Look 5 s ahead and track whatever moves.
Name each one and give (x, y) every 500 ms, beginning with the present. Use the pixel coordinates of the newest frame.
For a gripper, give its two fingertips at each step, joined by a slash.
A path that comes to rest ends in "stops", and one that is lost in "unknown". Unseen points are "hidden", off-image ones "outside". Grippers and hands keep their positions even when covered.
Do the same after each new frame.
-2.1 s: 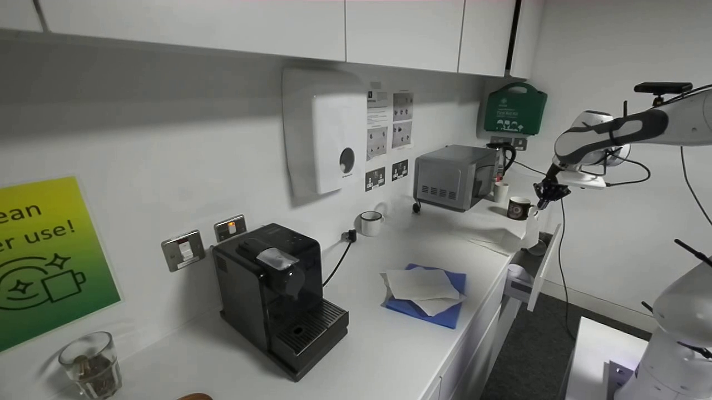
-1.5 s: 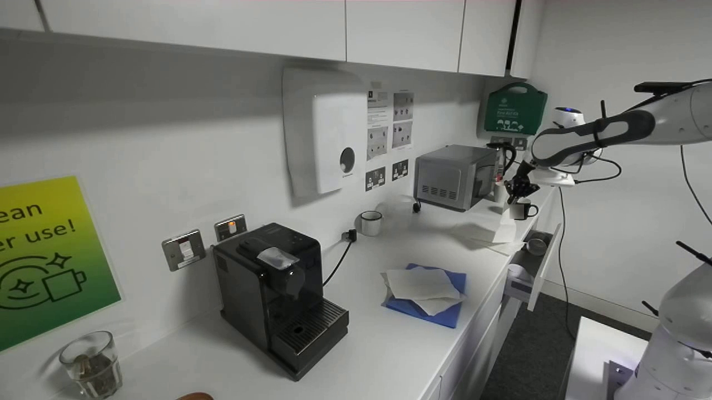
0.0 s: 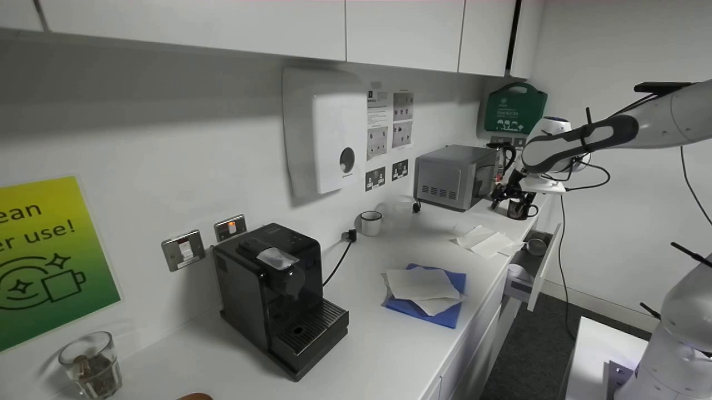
gripper: (516, 211)/(494, 209) (493, 204)/(473, 205) (467, 215)/(452, 220) (452, 231)/(445, 242) (451, 241)/(453, 254) (453, 243)/(456, 256) (451, 255)/(453, 268) (441, 276)/(447, 291) (442, 281)/(451, 299) (445, 282)/(454, 301) (448, 285)/(458, 304)

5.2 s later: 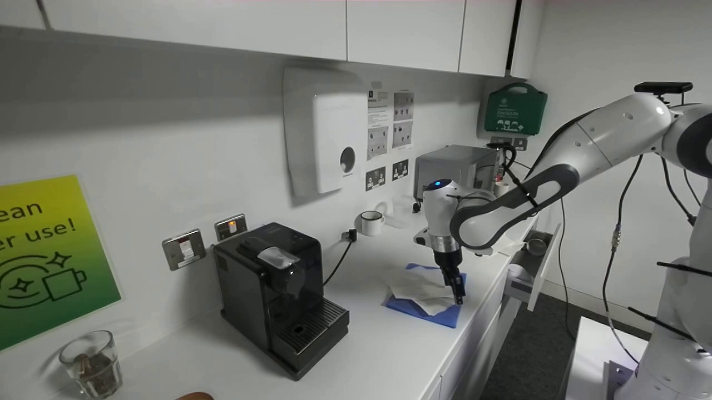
white paper towel: (422, 284) (422, 284) (423, 284) (428, 276) (449, 255) (464, 242) (469, 238) (473, 236) (473, 236) (481, 230) (498, 223)
gripper: (449, 285)/(459, 303) (451, 291)/(457, 302) (454, 297)/(454, 297) (458, 279)/(458, 280) (481, 247)/(481, 247) (493, 236)/(493, 236) (496, 234)/(496, 234) (494, 236)/(494, 236) (495, 235)/(495, 235) (506, 228)/(506, 228) (518, 219)/(518, 219)

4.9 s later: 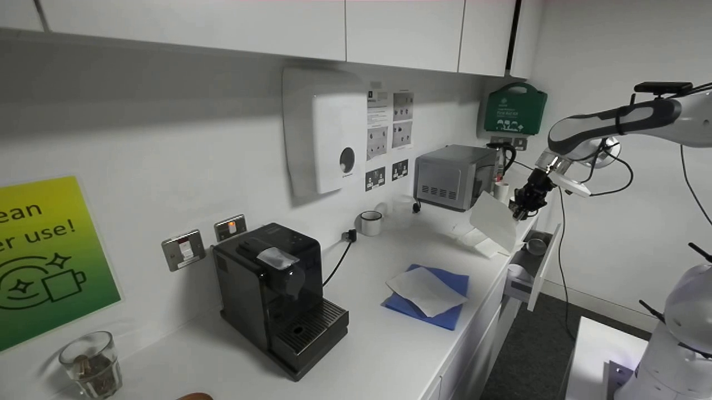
white paper towel: (494, 221) (510, 227) (511, 234) (504, 240) (499, 244) (493, 246) stops
gripper: (516, 220)/(515, 220) (522, 223)/(522, 223) (525, 234)/(525, 234) (511, 237)/(511, 237) (494, 235)/(494, 235) (494, 235)/(489, 233) (493, 233)/(477, 225) (491, 223)/(473, 215) (488, 232)/(473, 233) (490, 241)/(485, 249) (492, 241)/(493, 252)

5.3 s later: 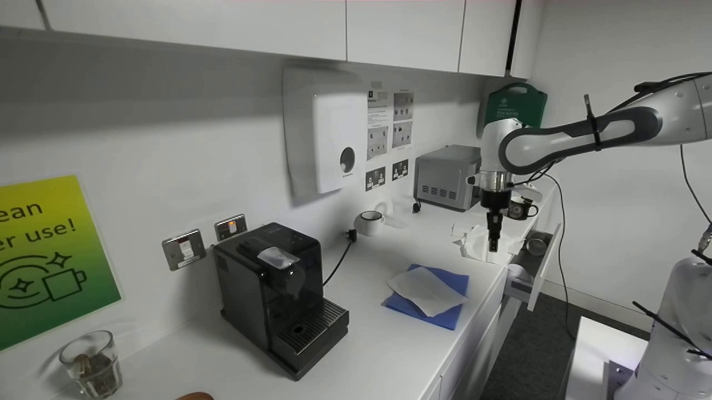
gripper: (492, 241)/(493, 251) (490, 245)/(494, 257) (478, 255)/(495, 268) (465, 260)/(485, 276) (456, 263)/(471, 284) (455, 277)/(467, 301) (456, 277)/(468, 302) (454, 280)/(465, 305) (445, 283)/(454, 308) (442, 289)/(451, 314) (442, 288)/(451, 314)

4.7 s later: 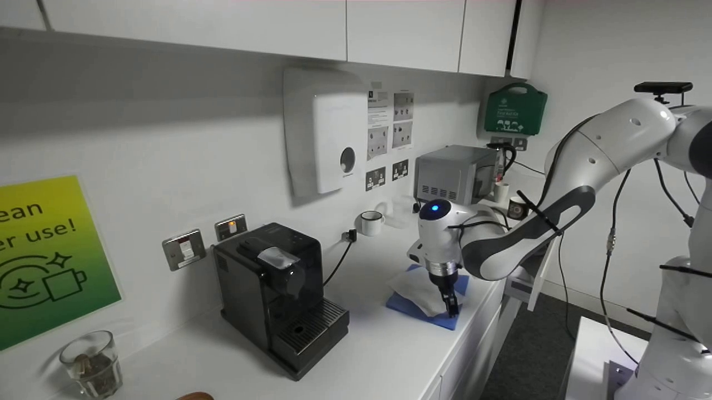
white paper towel: (426, 291) (426, 291) (426, 291) (425, 289) (424, 288) (426, 287) (427, 284) (438, 265) (448, 255) (458, 246) (468, 238)
gripper: (442, 289)/(451, 315) (442, 287)/(451, 313) (441, 285)/(449, 311) (440, 283)/(448, 308) (443, 290)/(447, 303) (447, 297)/(447, 297) (447, 294)/(447, 294) (455, 263)/(455, 264) (468, 246)/(468, 246) (480, 239)/(480, 240) (487, 233)/(487, 234)

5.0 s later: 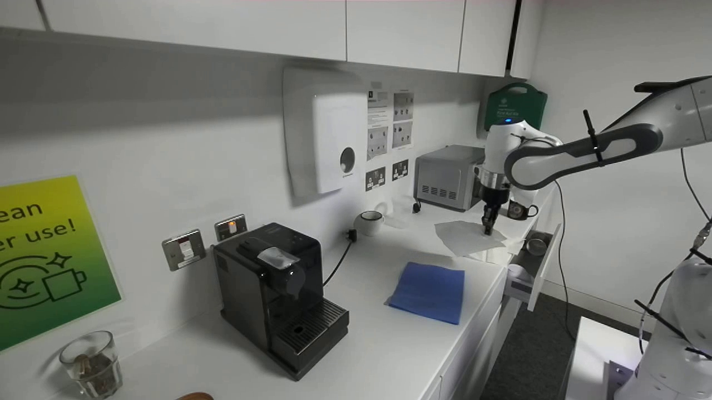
white paper towel: (468, 238) (483, 229) (500, 231) (498, 236) (497, 241) (497, 241) (497, 240) (497, 238) stops
gripper: (487, 233)/(487, 234) (499, 224)/(498, 224) (516, 226)/(516, 226) (523, 230)/(523, 230) (514, 236)/(514, 236) (513, 235)/(513, 236) (513, 236)/(513, 236) (522, 228)/(521, 228) (524, 220)/(524, 221) (515, 218)/(515, 218) (509, 217)/(509, 218)

